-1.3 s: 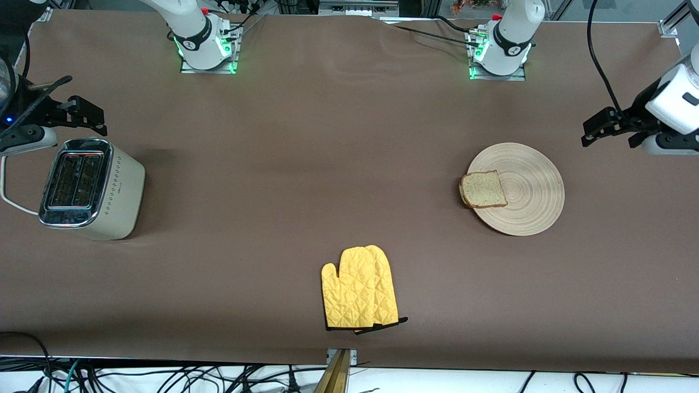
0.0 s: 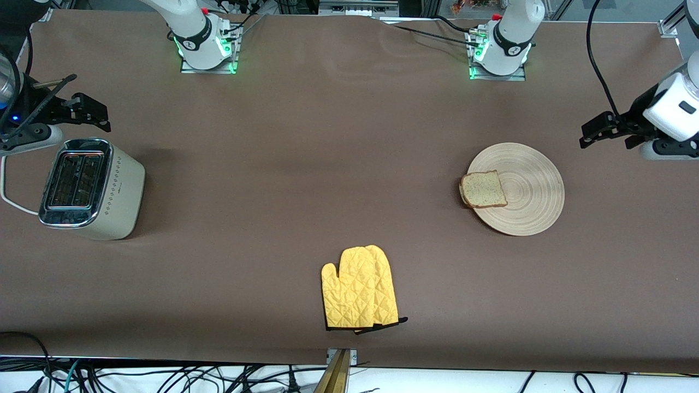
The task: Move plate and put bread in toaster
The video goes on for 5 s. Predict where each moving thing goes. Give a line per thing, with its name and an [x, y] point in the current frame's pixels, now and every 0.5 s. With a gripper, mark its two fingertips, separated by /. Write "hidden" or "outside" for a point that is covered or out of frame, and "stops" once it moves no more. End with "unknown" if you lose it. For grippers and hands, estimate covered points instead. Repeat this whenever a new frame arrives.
round wooden plate: [514, 189] [514, 189] [514, 189] [514, 189] [512, 189] [496, 188] [465, 187] [402, 188] [365, 192] [358, 194] [357, 194]
slice of bread: [483, 190] [483, 190] [483, 190] [483, 190] [481, 193] [464, 193] [429, 188] [365, 188] [330, 193] [324, 195] [323, 195]
robot's left gripper: [582, 144]/[624, 144] [606, 160]/[636, 164] [598, 180]/[608, 188] [563, 189]/[565, 194] [552, 191]/[553, 193] [550, 191]/[550, 192] [517, 202]/[517, 203] [436, 201]/[436, 202] [400, 203]/[401, 205] [396, 206]/[399, 209] [440, 203]/[449, 217]
robot's right gripper: [61, 139]/[106, 129] [61, 139]/[106, 129] [61, 139]/[106, 129] [61, 139]/[106, 129] [61, 139]/[106, 129] [64, 139]/[109, 129] [64, 139]/[109, 129] [73, 143]/[117, 132] [101, 154]/[141, 143] [188, 185]/[217, 174] [262, 204]/[287, 197]

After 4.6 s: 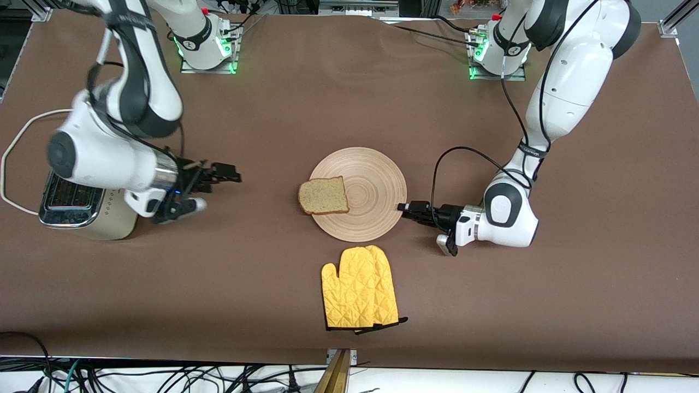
slice of bread: [323, 195] [323, 195] [324, 195] [305, 192] [230, 178] [155, 165] [97, 157] [63, 166] [58, 180] [68, 181] hidden
robot's left gripper: [399, 206]/[404, 212] [463, 201]/[473, 217] [534, 182]/[555, 203] [554, 149]/[595, 162] [579, 144]/[624, 146] [578, 140]/[624, 142] [575, 136]/[620, 138] stops
robot's right gripper: [213, 189]/[240, 180] [277, 206]/[301, 200] [295, 207]/[315, 203] [305, 205]/[309, 204] [255, 199]/[257, 198] [145, 177]/[147, 177] [69, 162]/[72, 162] [30, 176]/[34, 176] [29, 190]/[33, 190] [44, 193]/[47, 192] [51, 195]/[65, 195]

